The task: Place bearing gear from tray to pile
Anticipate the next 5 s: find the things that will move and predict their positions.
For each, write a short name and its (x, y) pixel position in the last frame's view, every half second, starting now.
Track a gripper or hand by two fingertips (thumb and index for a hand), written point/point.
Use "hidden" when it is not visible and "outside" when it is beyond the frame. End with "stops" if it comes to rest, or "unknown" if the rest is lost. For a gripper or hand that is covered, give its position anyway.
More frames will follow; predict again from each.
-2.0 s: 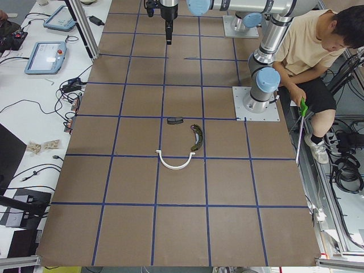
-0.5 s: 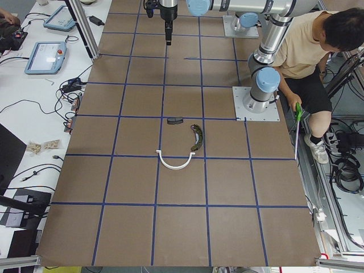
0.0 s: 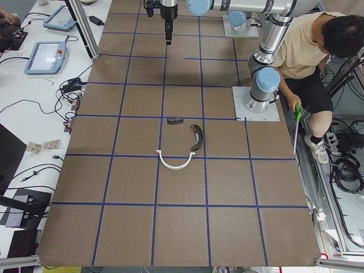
hand of person in beige shirt on the right: (320, 75)/(322, 79) (320, 75)/(322, 80) (320, 75)/(322, 80) (320, 76)/(323, 81) (321, 78)/(324, 83) (321, 79)/(325, 85) (321, 80)/(325, 86) (321, 80)/(325, 85) (321, 80)/(325, 85) (323, 88)/(326, 93) (324, 94)/(327, 99)
robot's right gripper: outside outside outside outside outside outside outside outside outside (180, 15)/(180, 14) (173, 34)/(174, 34)

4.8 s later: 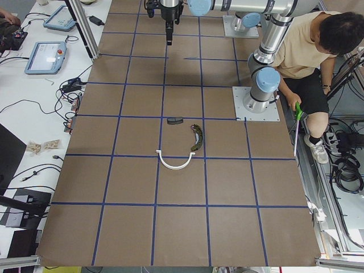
green-handled reacher tool: (297, 129) (297, 128) (297, 128) (297, 127) (297, 127) (297, 127) (297, 127) (297, 127) (295, 127) (294, 126) (309, 109)
hand of person in beige shirt on the left: (301, 103)/(296, 111) (301, 103)/(296, 110) (301, 103)/(296, 110) (301, 102)/(296, 110) (301, 102)/(296, 110) (301, 102)/(296, 110) (301, 102)/(296, 110) (301, 103)/(296, 110) (300, 105)/(294, 111) (298, 106)/(293, 111) (302, 97)/(298, 103)
hand of person in beige shirt on the right: (324, 93)/(326, 97) (325, 96)/(328, 101) (326, 99)/(330, 105) (328, 100)/(331, 106) (334, 94)/(333, 100) (339, 89)/(334, 94) (331, 88)/(329, 94) (314, 91)/(320, 98) (315, 94)/(324, 101) (316, 98)/(328, 103) (317, 95)/(328, 99)
robot's left gripper: (170, 45)/(170, 33) (170, 46)/(170, 34) (170, 46)/(170, 34) (169, 47)/(169, 35) (169, 49)/(170, 38) (172, 52)/(173, 42) (175, 56)/(174, 47) (176, 59)/(175, 50) (176, 60)/(176, 52) (177, 61)/(176, 55) (176, 60)/(176, 56)
robot's right gripper: (176, 25)/(177, 24) (171, 44)/(173, 44) (169, 48)/(175, 47) (167, 36)/(172, 31) (173, 5)/outside outside outside outside outside outside outside

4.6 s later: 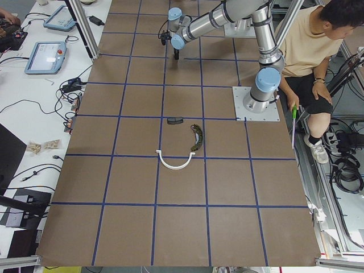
small black bearing gear: (176, 58) (172, 60) (168, 63) (167, 83) (168, 108) (168, 130) stops
small black bearing gear: hidden hidden hidden hidden hidden (164, 45) (164, 57) hidden hidden hidden (164, 61)
green-handled reacher tool: (293, 126) (315, 102) (336, 78) hidden hidden hidden (357, 75) (355, 77) stops
hand of person in beige shirt on the left: (298, 107)/(292, 111) (303, 93)/(300, 99) (309, 79)/(308, 87) (326, 77)/(326, 86) (345, 79)/(345, 87) (362, 80)/(362, 87) (350, 79)/(345, 86) (343, 81)/(336, 87) (340, 82)/(333, 88) stops
hand of person in beige shirt on the right: (316, 99)/(329, 104) (318, 94)/(328, 97) (319, 89)/(327, 90) outside outside outside outside outside outside outside outside
robot's left gripper: (177, 61)/(176, 55) (175, 60)/(175, 57) (170, 63)/(170, 60) (163, 85)/(164, 81) (166, 116)/(167, 112) (169, 131)/(171, 126) (163, 133)/(167, 122) (156, 111)/(160, 99) (156, 80)/(156, 69) (160, 63)/(159, 53) (165, 64)/(165, 54)
robot's right gripper: outside outside outside (181, 0)/outside (171, 25)/(173, 24) (164, 47)/(166, 46) (158, 48)/(166, 44) (150, 24)/(157, 18) outside outside outside

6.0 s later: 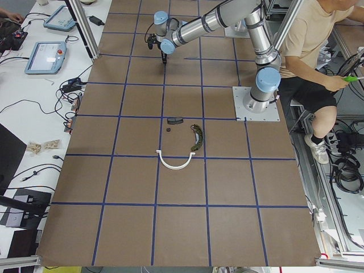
small black bearing gear: (164, 62) (158, 69) (160, 91) (162, 115) (164, 134) (167, 134) stops
hand of person in beige shirt on the left: (348, 82)/(341, 89) (362, 80)/(362, 88) outside outside outside outside outside (363, 80)/(362, 87) outside outside outside
bystander's hand: (18, 21)/(23, 20) (20, 18)/(25, 18) (20, 18)/(26, 17) (19, 17)/(26, 17) (19, 17)/(26, 15) (19, 17)/(26, 12) (18, 17)/(24, 13) (16, 17)/(22, 15) stops
robot's left gripper: (165, 64)/(165, 61) (159, 70)/(159, 68) (158, 95)/(159, 93) (163, 125)/(164, 122) (166, 136)/(167, 132) (167, 135)/(168, 131) (158, 127)/(162, 114) (153, 77)/(156, 66) (162, 51)/(164, 40) (168, 49)/(168, 38) (173, 48)/(172, 36)

